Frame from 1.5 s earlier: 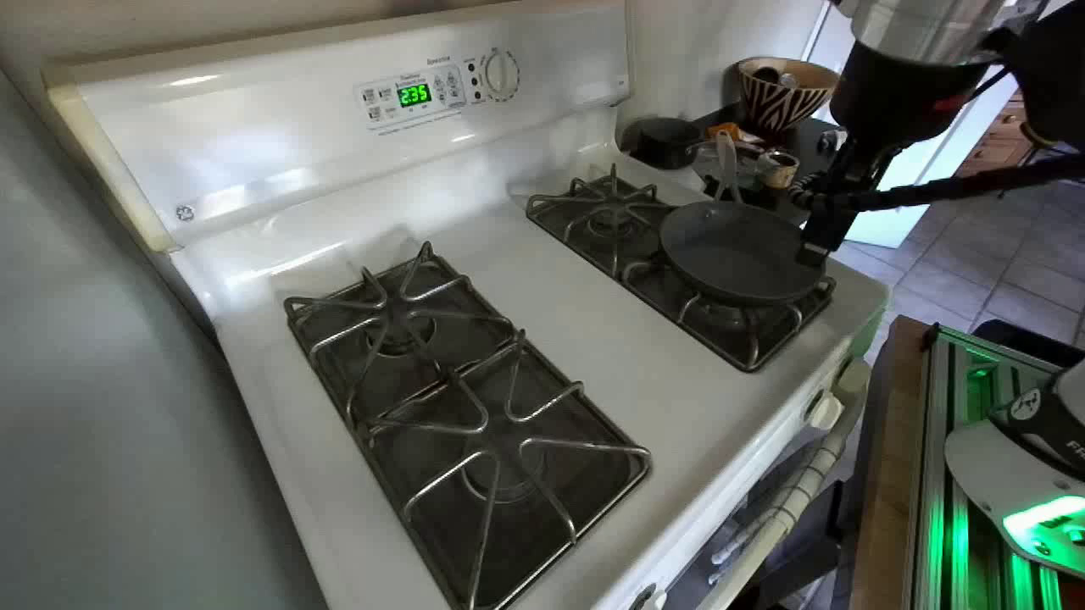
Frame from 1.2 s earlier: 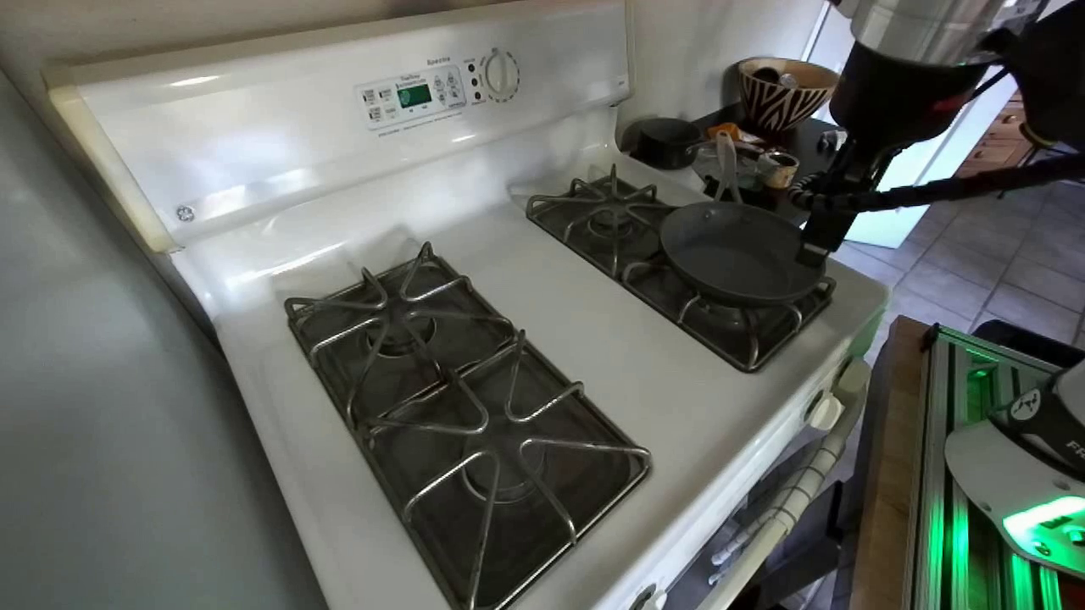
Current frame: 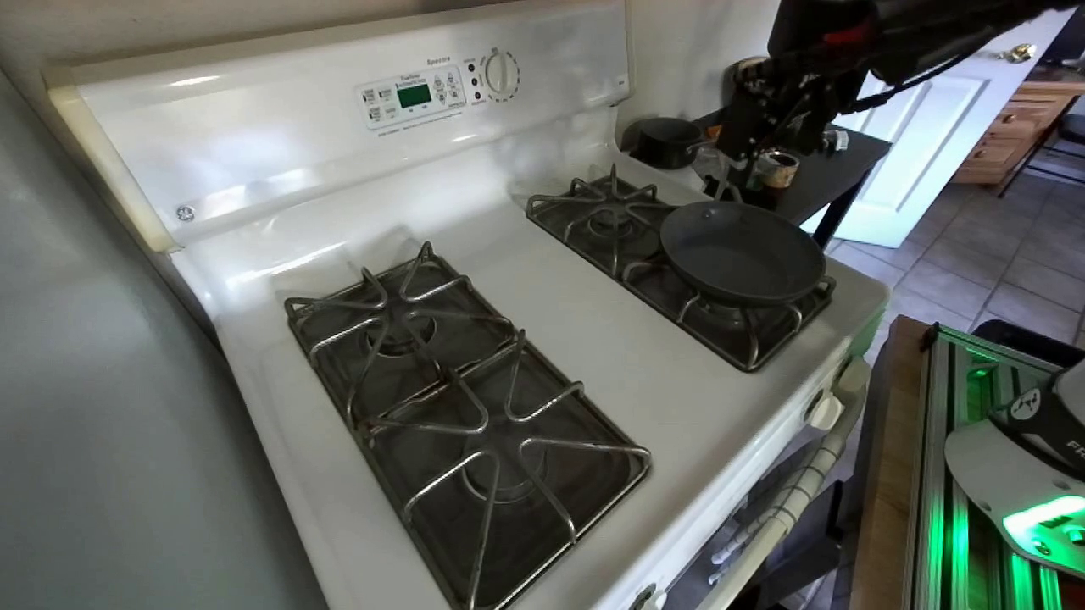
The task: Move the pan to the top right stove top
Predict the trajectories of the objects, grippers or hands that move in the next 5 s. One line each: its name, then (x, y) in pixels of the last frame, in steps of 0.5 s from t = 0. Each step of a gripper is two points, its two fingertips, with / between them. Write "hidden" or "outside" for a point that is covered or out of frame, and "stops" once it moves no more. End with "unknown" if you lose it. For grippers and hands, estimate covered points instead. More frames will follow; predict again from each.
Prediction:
gripper: (800, 152)/(740, 184) (775, 135)/(710, 151) (755, 145)/(693, 151) (765, 163)/(704, 170) (758, 183)/(708, 189) (757, 188)/(698, 195) (750, 196)/(694, 203) (740, 202)/(697, 207) (735, 201)/(697, 205) (727, 201)/(701, 204) (741, 196)/(683, 203)

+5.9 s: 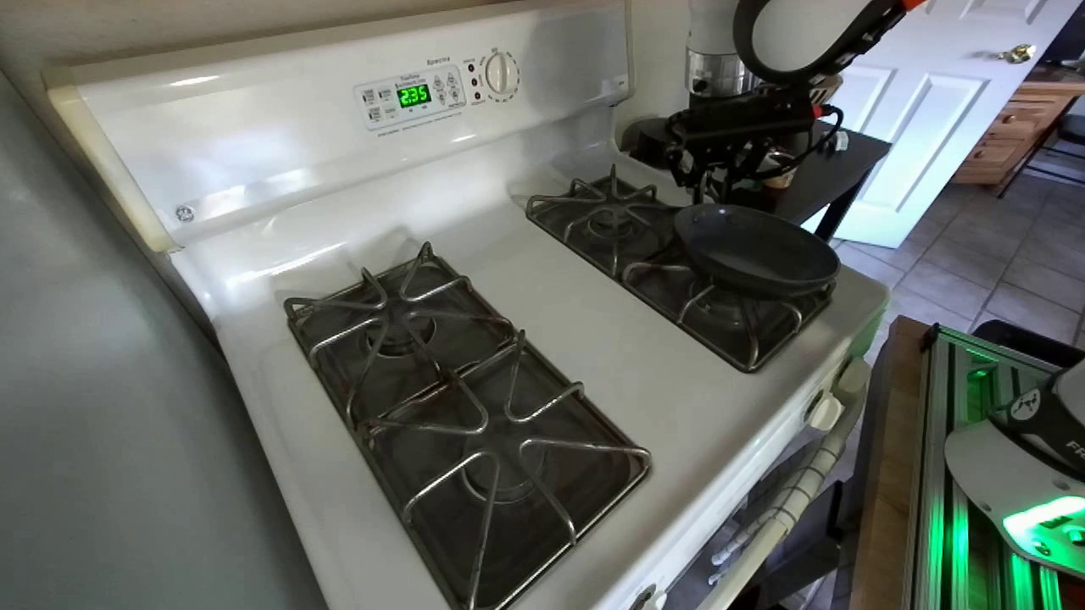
dark frying pan with metal handle: (753, 244) (770, 243) (778, 258) stops
gripper: (722, 202)/(699, 205) (715, 202)/(709, 203) (727, 210)/(684, 219) (727, 196)/(667, 208) (739, 177)/(681, 190) (740, 199)/(684, 209) (731, 209)/(689, 216) (727, 208)/(698, 211) (741, 195)/(686, 202) (723, 195)/(697, 198) (719, 195)/(700, 197)

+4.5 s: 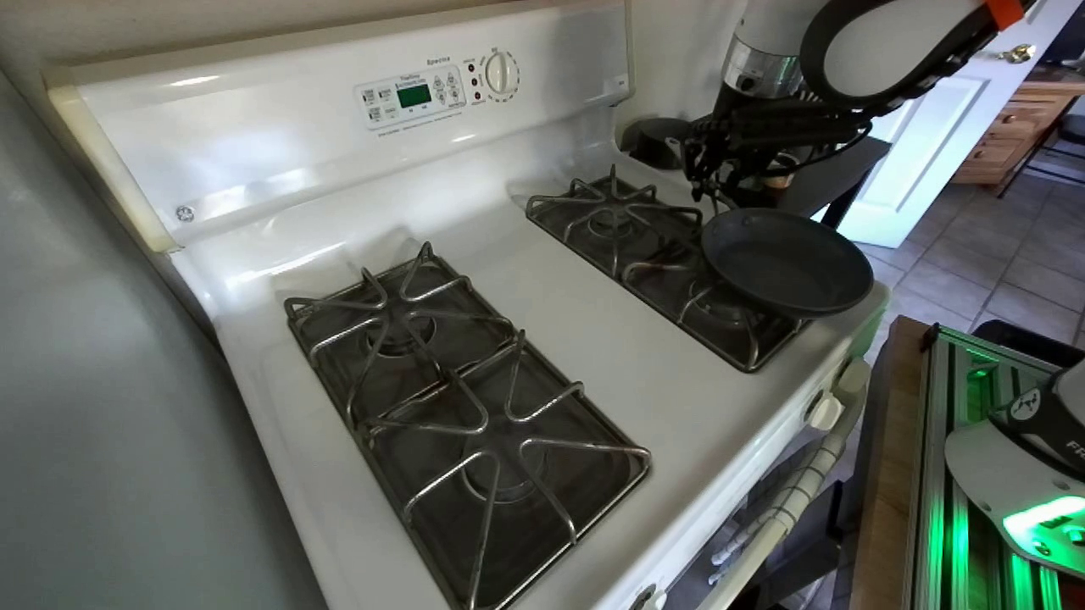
dark frying pan with metal handle: (783, 254) (778, 255) (757, 258) (750, 254) (736, 248) (715, 237) (686, 225) (666, 216) (654, 206) (647, 201) (639, 197)
gripper: (723, 195)/(697, 198) (718, 195)/(701, 196) (716, 193)/(704, 195) (713, 189)/(701, 190) (700, 185)/(688, 186) (687, 175)/(675, 176) (673, 162)/(661, 162) (657, 155)/(646, 155) (653, 149)/(642, 148) stops

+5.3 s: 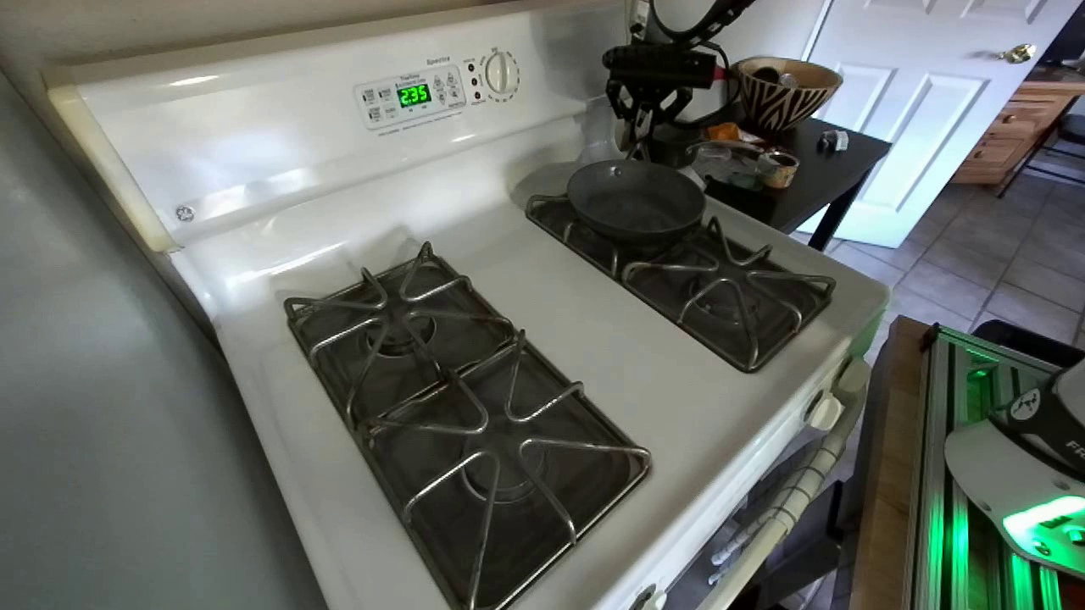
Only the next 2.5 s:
gripper: (646, 140)/(635, 139) (641, 133)/(630, 132) (639, 128)/(626, 127) (647, 111)/(603, 106) (655, 74)/(600, 74) (664, 70)/(616, 79)

